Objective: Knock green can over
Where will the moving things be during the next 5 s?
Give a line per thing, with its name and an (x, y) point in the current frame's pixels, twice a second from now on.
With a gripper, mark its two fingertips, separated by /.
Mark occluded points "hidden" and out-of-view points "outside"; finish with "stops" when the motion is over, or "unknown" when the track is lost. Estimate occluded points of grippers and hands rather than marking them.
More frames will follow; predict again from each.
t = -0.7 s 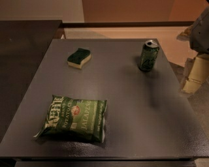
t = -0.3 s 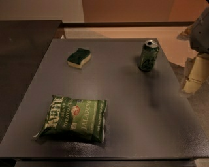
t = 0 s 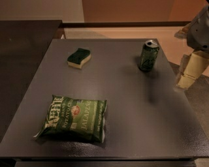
green soda can: (149, 56) (149, 56) (149, 56) (149, 56) (149, 56) (149, 56) (149, 55) (149, 54) (149, 51) (147, 52) (147, 55)
robot gripper: (178, 90)/(175, 36) (167, 79)/(171, 33) (158, 71)/(167, 32) (152, 66)/(164, 33) (148, 65)/(162, 36) (147, 65)/(158, 40) (146, 61)/(154, 45) (145, 56)/(151, 47) (145, 53)/(150, 44) (144, 55)/(148, 46) (145, 60)/(147, 49)

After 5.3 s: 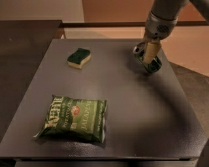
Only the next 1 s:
green soda can: (147, 58) (145, 60) (142, 62)
robot gripper: (146, 63)/(146, 51) (143, 65)/(144, 53) (141, 68)/(141, 55)

